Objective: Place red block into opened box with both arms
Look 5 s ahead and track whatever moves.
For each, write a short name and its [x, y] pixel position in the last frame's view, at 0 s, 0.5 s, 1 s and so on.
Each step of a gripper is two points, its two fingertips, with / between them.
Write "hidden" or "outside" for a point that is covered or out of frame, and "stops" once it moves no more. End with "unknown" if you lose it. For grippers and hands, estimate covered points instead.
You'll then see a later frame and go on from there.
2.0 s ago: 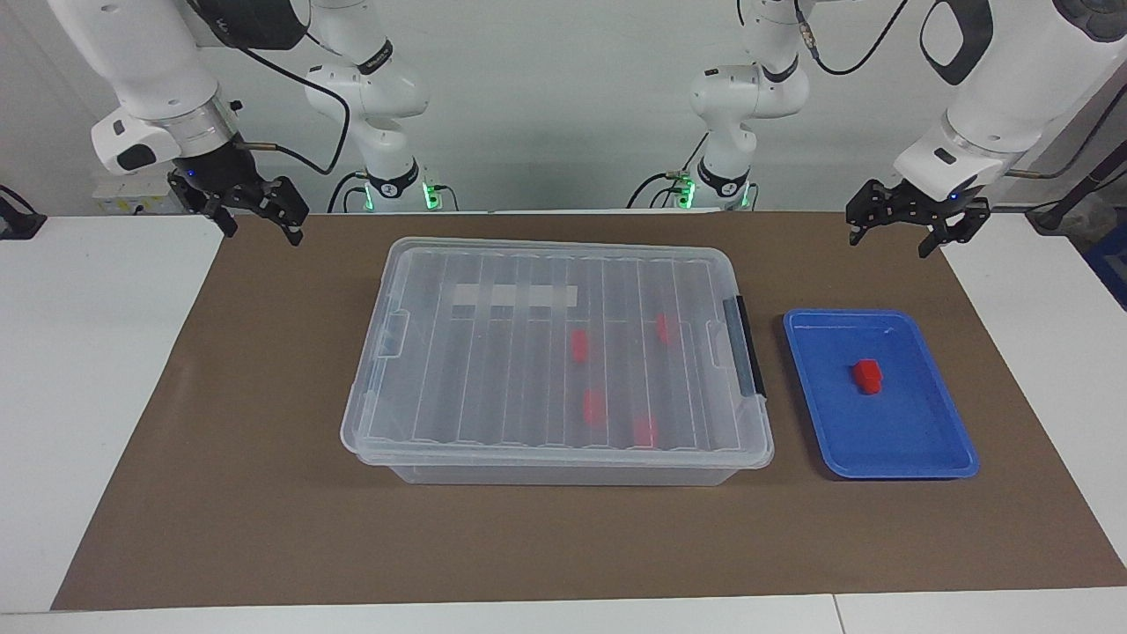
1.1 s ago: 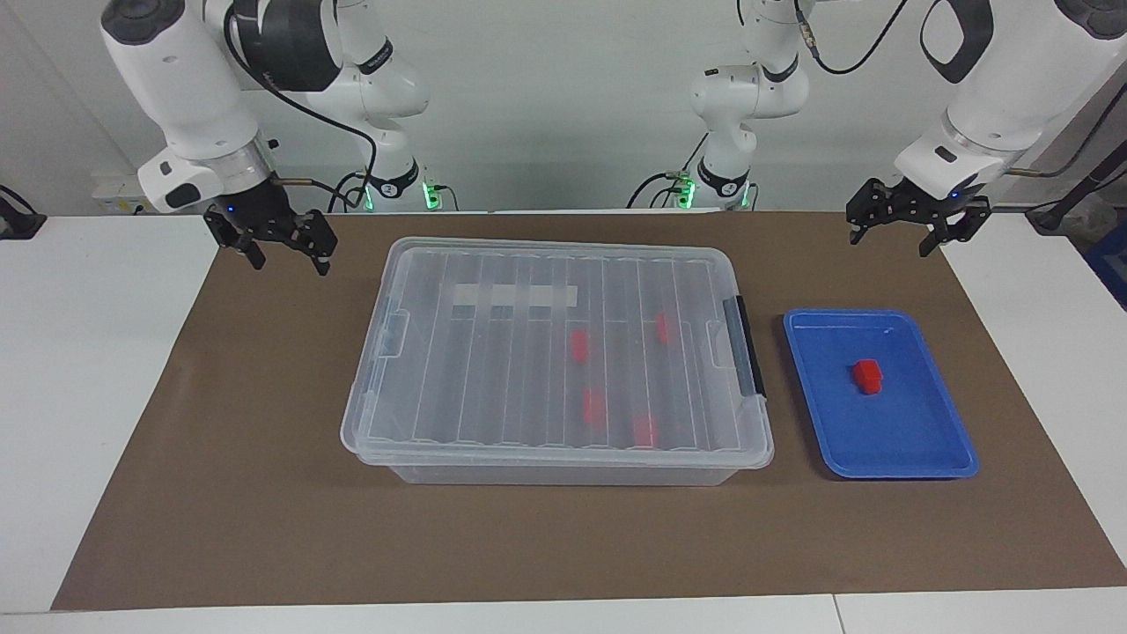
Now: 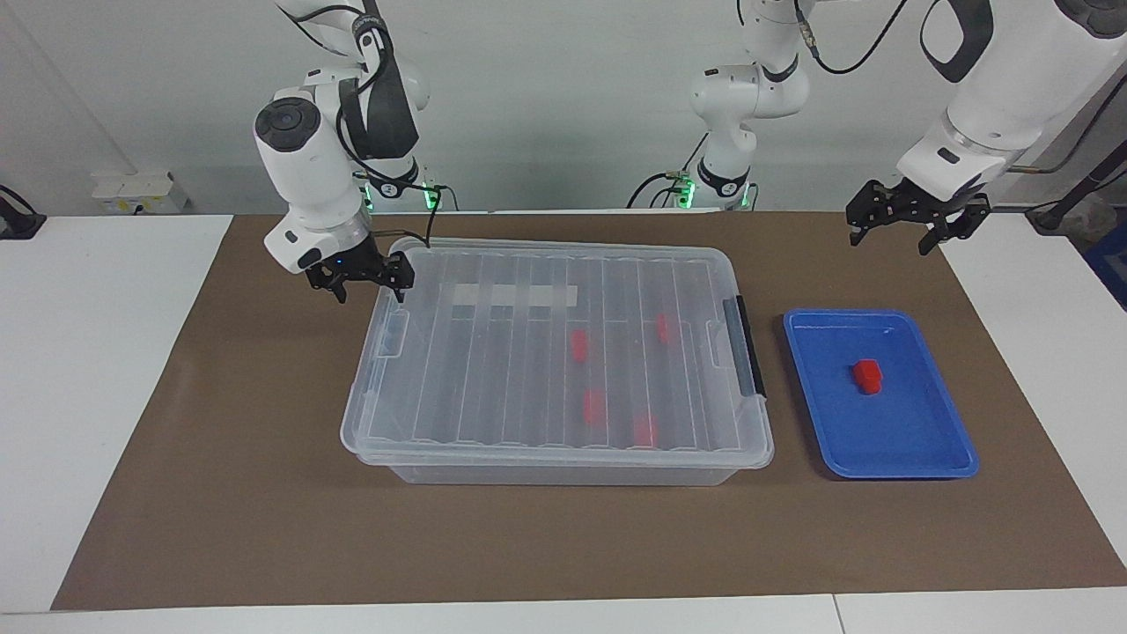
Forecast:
clear plastic box lid: [558, 345] [540, 343] [497, 343] [458, 343] [431, 342] [410, 340] stops
robot's left gripper: [858, 241]/[922, 248] [855, 246]/[918, 246] [858, 248]/[920, 246] [856, 249]/[917, 246] [856, 249]/[916, 245] [856, 248]/[915, 243] [879, 282]/[932, 273] [874, 331]/[927, 330] [858, 369]/[907, 368] [856, 376]/[900, 374] [864, 376]/[881, 375]
robot's right gripper: [346, 299]/[399, 299] [320, 296]/[372, 298] [274, 296]/[325, 301] [233, 294]/[285, 297] [210, 289]/[262, 293] [191, 286]/[244, 288] [183, 275]/[240, 278] [240, 241]/[299, 252] [264, 217]/[324, 231] [244, 217]/[304, 231] [238, 218]/[297, 233]

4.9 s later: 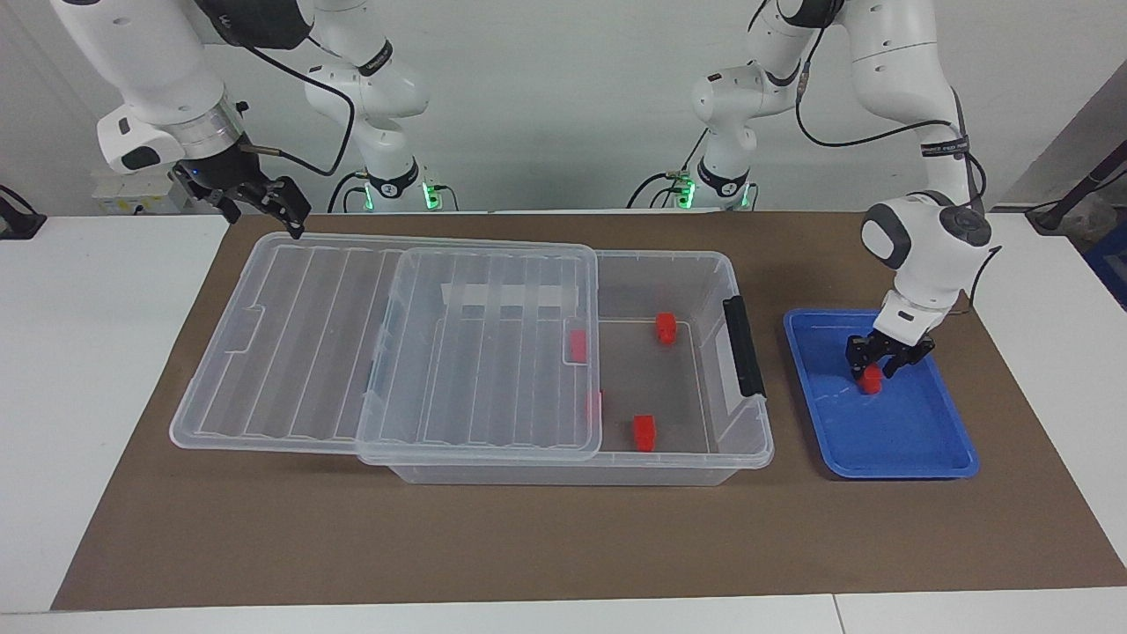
clear plastic box lid: [407, 340] [407, 340] [407, 340] [407, 340] [407, 340] [407, 340] [407, 340] [407, 340] [407, 340] [417, 340] [459, 341]
red block: [870, 377] [879, 369] [851, 340] [746, 333] [691, 341] [666, 371] [663, 387] stops
robot's left gripper: [860, 376]/[884, 375] [867, 367]/[884, 366] [843, 338]/[856, 331] [746, 332]/[756, 322] [668, 340]/[683, 333] [651, 375]/[666, 368] [652, 396]/[667, 389] [649, 398]/[677, 384] [696, 343]/[730, 319] [821, 246]/[875, 235] [822, 247]/[875, 239]
robot's right gripper: [238, 219]/[297, 233] [238, 219]/[297, 233] [240, 227]/[301, 239] [236, 238]/[298, 246] [236, 243]/[298, 252] [230, 270]/[255, 275] [195, 295]/[195, 295] [204, 303]/[204, 303] [215, 309]/[215, 310] [236, 312]/[236, 312] [279, 308]/[280, 308]

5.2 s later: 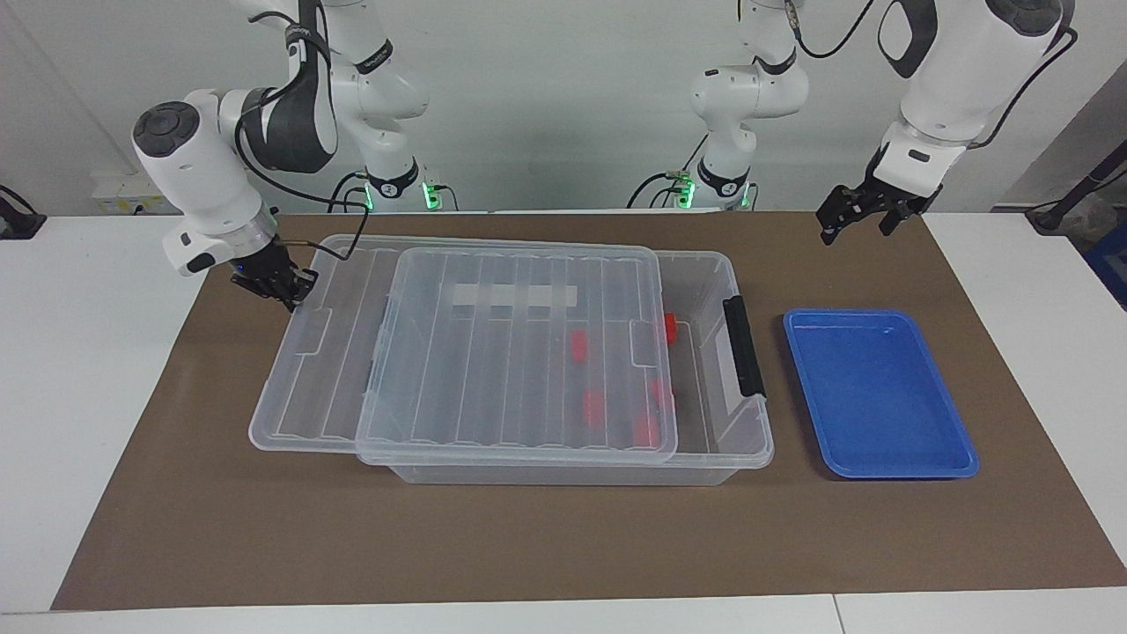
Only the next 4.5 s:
clear plastic box lid: [477, 342] [523, 342] [546, 342] [552, 343] stops
robot's left gripper: [829, 240]/[883, 231] [838, 234]/[891, 224] [840, 234]/[893, 224] [849, 233]/[903, 224] [850, 233]/[904, 225] [843, 255]/[898, 247] stops
robot's right gripper: [297, 308]/[297, 309] [342, 308]/[343, 308] [366, 305]/[367, 305] [375, 304]/[375, 304] [369, 303]/[369, 303] [303, 300]/[306, 300] [227, 267]/[261, 276] [213, 241]/[270, 254] [234, 239]/[293, 249] [235, 237]/[295, 246]

